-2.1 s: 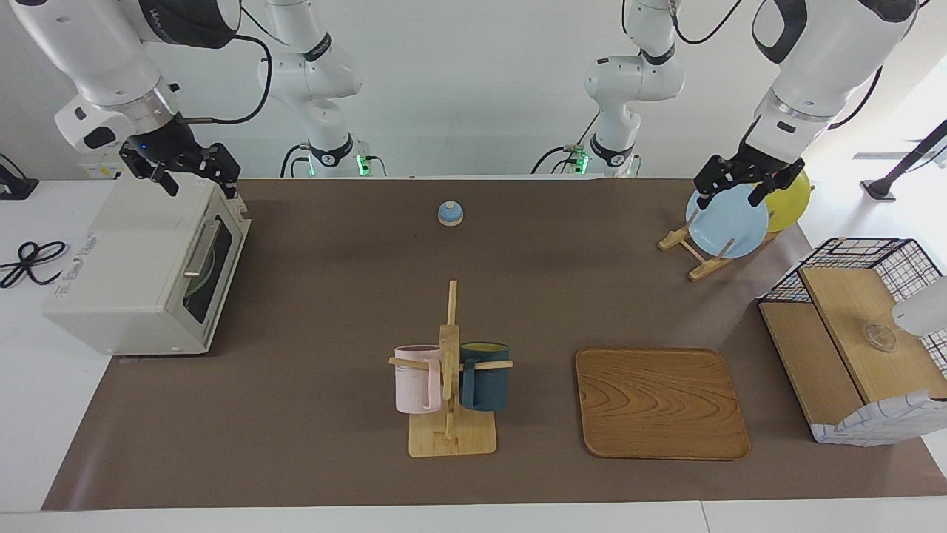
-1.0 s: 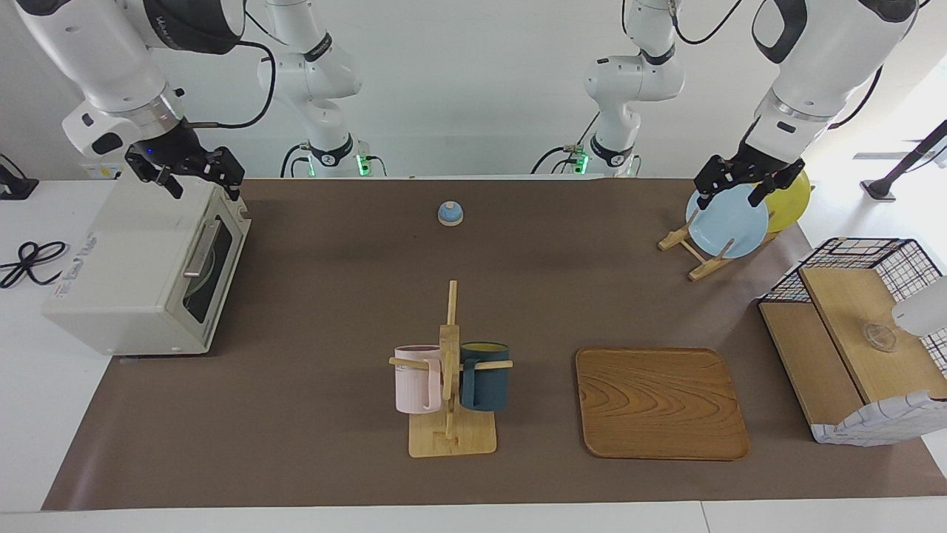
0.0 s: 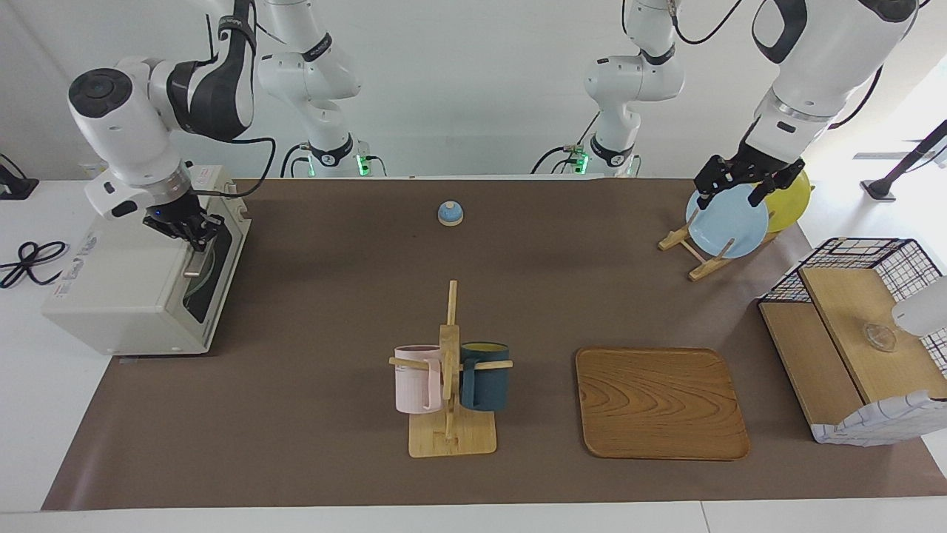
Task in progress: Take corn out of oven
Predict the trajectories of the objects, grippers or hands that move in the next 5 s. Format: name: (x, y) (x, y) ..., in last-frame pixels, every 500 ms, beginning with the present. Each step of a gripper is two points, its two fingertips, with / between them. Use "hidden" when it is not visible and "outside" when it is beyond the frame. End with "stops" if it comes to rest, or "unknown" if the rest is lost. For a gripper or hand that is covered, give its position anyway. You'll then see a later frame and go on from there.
toaster oven door: (212, 271) (212, 271) (214, 270) (219, 270) (234, 272) (246, 279) (256, 288) stops
yellow corn cob: hidden hidden hidden (189, 265) (191, 265) (197, 265) (206, 267) stops
robot's right gripper: (197, 247)/(197, 248) (202, 249)/(203, 249) (207, 250)/(208, 250) (230, 256)/(231, 256) (268, 273)/(269, 273) (284, 287)/(285, 287) (297, 302)/(298, 302) (301, 308)/(301, 308) (313, 309)/(316, 309) (260, 281)/(293, 285) (243, 266)/(270, 271)

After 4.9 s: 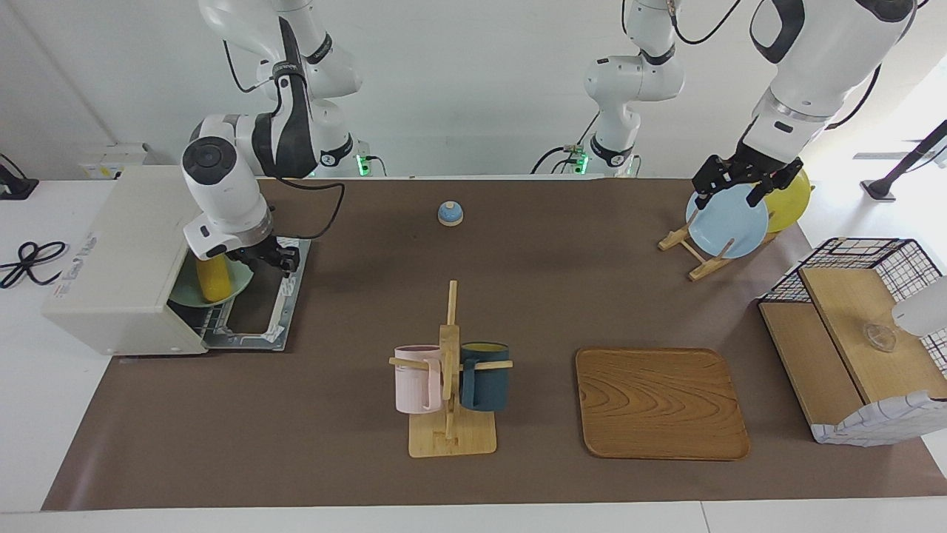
pale green plate: (209, 271) (209, 271) (207, 268) (239, 271) (317, 269) (418, 285) (448, 292) stops
yellow corn cob: (213, 268) (213, 268) (212, 265) (235, 268) (306, 266) (406, 283) (438, 289) (442, 291) stops
robot's left gripper: (703, 205)/(751, 202) (703, 205)/(751, 202) (701, 205)/(750, 202) (701, 205)/(750, 202) (702, 205)/(750, 202) (704, 206)/(752, 203) (705, 206)/(753, 202) (704, 206)/(752, 203) (671, 209)/(720, 208) (568, 218)/(613, 220) (465, 235)/(507, 238)
robot's right gripper: (246, 266)/(273, 272) (245, 268)/(268, 272) (251, 267)/(254, 268) (271, 262)/(272, 262) (348, 257)/(349, 257) (452, 279)/(453, 279) (484, 290)/(488, 291) (481, 289)/(506, 291) (401, 287)/(418, 290) (345, 294)/(350, 295) (304, 288)/(310, 290)

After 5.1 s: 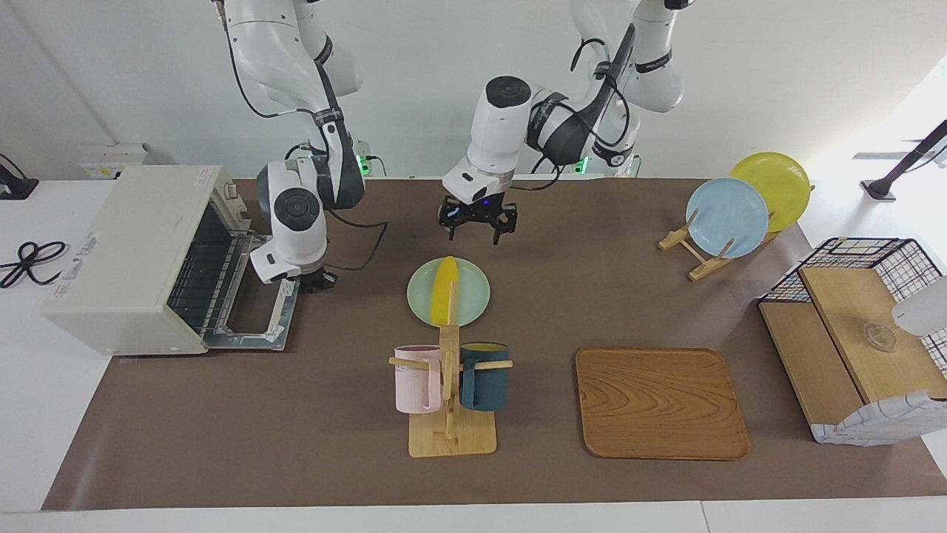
toaster oven door: (260, 292) (250, 283) (212, 271) stops
yellow corn cob: (445, 292) (445, 292) (444, 292) (446, 293) (478, 299) (567, 324) (648, 379) (674, 406) (666, 406) stops
robot's left gripper: (455, 239)/(496, 242) (428, 282)/(467, 287) (429, 294)/(467, 301) (435, 299)/(460, 304) (453, 302)/(477, 305) (572, 324)/(599, 324) (637, 390)/(663, 388) (663, 417)/(689, 416) (653, 414)/(691, 415) (685, 374)/(732, 375) (729, 246)/(780, 245)
robot's right gripper: (303, 288)/(309, 290) (287, 273)/(295, 275) (201, 240)/(212, 242) (192, 234)/(210, 238) (182, 217)/(214, 223) (192, 196)/(245, 203) (201, 177)/(254, 181) (218, 174)/(274, 175) (208, 176)/(263, 179) (205, 177)/(260, 179) (196, 186)/(251, 189)

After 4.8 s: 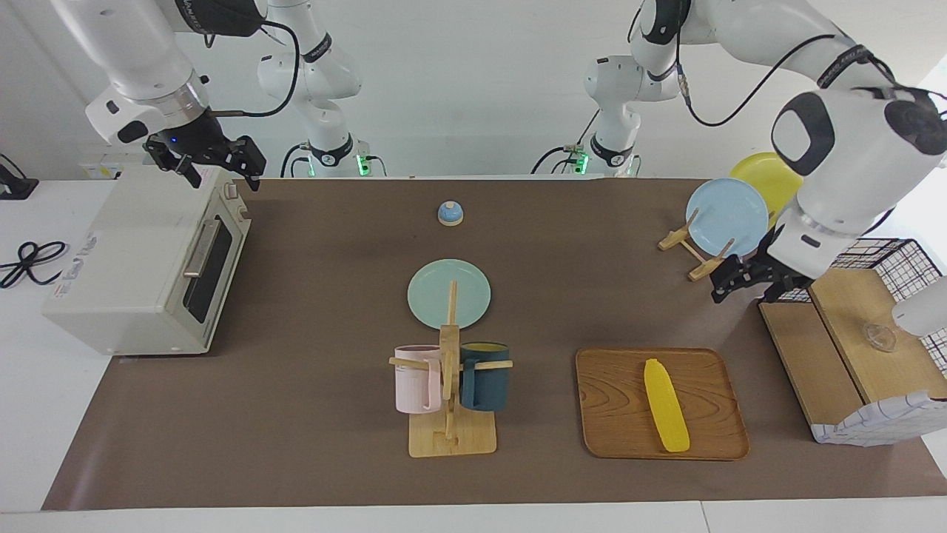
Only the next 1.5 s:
robot's left gripper: (719, 303)/(768, 302) (753, 196)/(808, 194) (752, 191)/(806, 189) (719, 187)/(768, 186)

